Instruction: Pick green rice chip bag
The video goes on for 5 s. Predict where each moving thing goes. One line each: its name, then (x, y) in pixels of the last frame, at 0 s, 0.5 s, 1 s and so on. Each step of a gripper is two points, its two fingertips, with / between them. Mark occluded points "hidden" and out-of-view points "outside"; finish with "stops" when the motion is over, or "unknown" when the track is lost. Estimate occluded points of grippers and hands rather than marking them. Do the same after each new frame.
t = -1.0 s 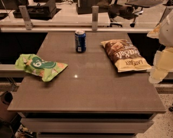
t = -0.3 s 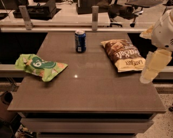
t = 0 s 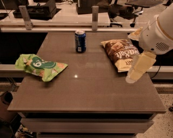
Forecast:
green rice chip bag: (41, 67) (41, 67) (41, 67) (41, 67) (41, 67) (41, 67) (41, 67) (40, 67) (36, 70) stops
robot gripper: (129, 81)/(128, 36) (108, 83)/(109, 40) (87, 84)/(92, 43) (79, 80)/(85, 41) (62, 77)/(69, 39) (49, 80)/(57, 45) (40, 85)/(49, 51) (29, 83)/(40, 53) (24, 78)/(30, 61) (23, 76)/(28, 63) (22, 74)/(26, 65)

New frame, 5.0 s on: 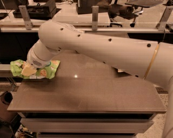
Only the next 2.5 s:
green rice chip bag: (35, 69) (35, 68) (35, 68) (40, 61) (46, 52) (51, 46)
robot gripper: (22, 74)/(26, 65) (23, 72)/(27, 63) (23, 71)/(27, 62) (30, 62)/(34, 53) (39, 52)/(43, 43) (44, 46)/(49, 36)

